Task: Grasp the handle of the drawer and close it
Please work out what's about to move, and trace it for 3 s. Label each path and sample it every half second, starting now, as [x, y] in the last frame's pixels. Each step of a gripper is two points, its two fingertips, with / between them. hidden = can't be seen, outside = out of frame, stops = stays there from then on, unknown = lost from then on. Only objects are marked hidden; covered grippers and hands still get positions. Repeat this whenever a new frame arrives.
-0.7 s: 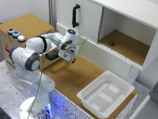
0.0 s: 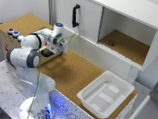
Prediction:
wooden drawer with black handle: [43, 50] [39, 47] [36, 45] stops
gripper: [58, 51]/[58, 51] [52, 49]/[52, 49] [47, 46]/[47, 46] [46, 44]/[46, 44] [47, 43]/[47, 43] [50, 44]/[44, 41] [50, 45]/[43, 41]

